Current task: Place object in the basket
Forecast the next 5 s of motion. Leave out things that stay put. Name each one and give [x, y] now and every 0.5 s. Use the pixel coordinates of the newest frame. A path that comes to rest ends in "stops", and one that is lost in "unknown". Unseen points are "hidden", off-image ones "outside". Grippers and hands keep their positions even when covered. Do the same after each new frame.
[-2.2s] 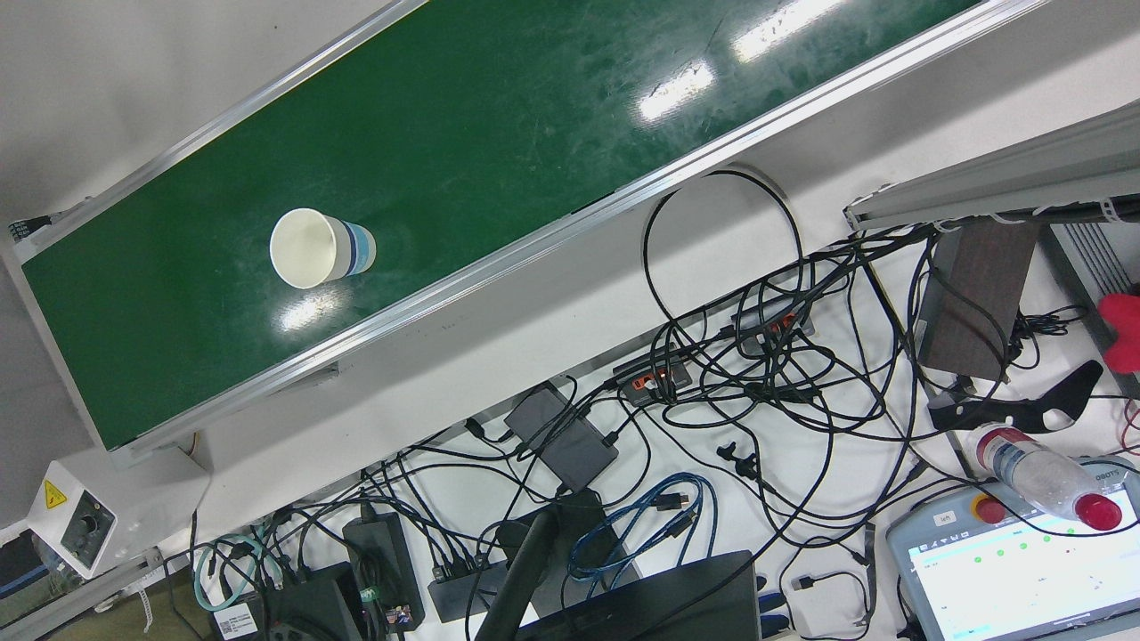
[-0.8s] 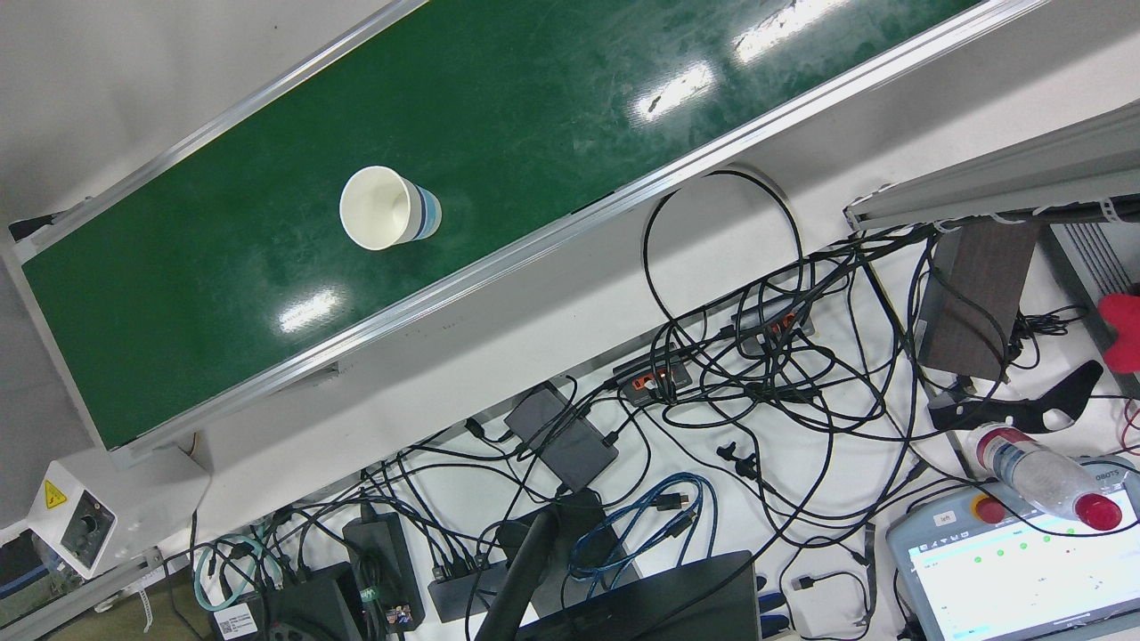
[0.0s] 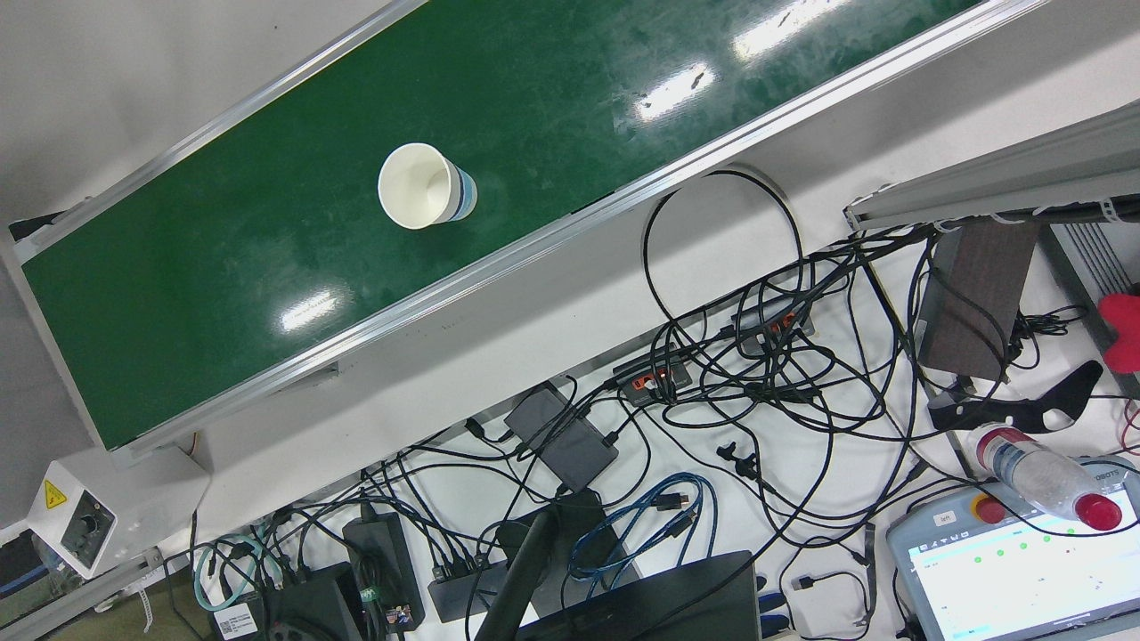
white paper cup with blue band: [426, 187] [449, 173] [474, 158] [499, 142] [525, 126] [554, 111] [583, 95] [612, 78] [642, 62] [675, 47] [708, 32]

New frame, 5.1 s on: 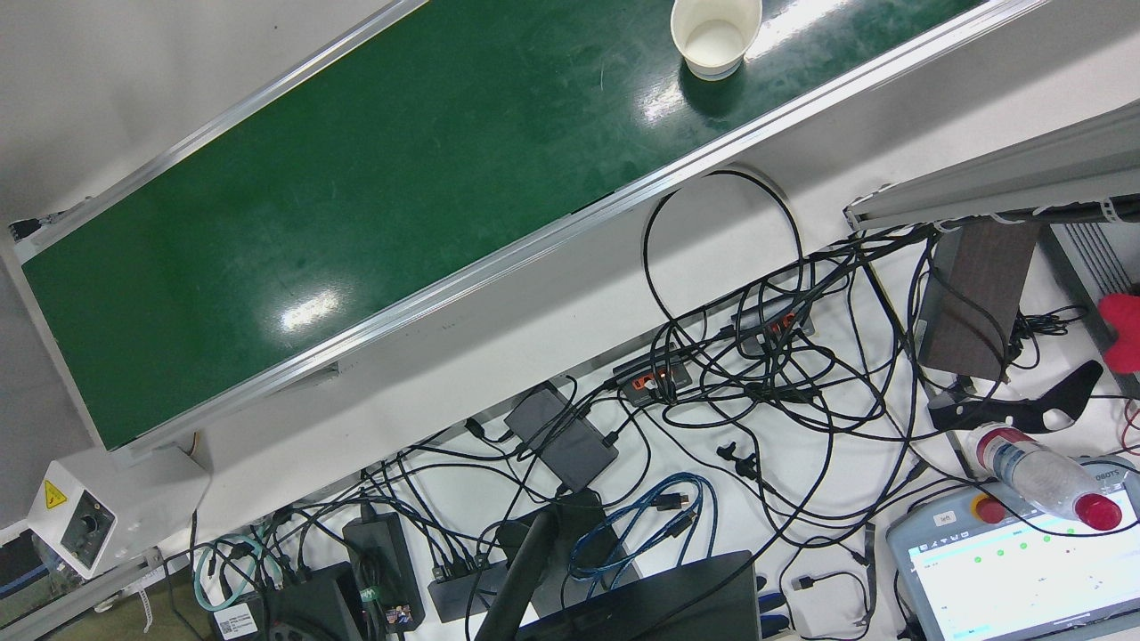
white paper cup with blue band: [716, 28] [748, 12] [779, 3] [808, 2] [837, 1] [851, 0] hidden hidden hidden hidden hidden

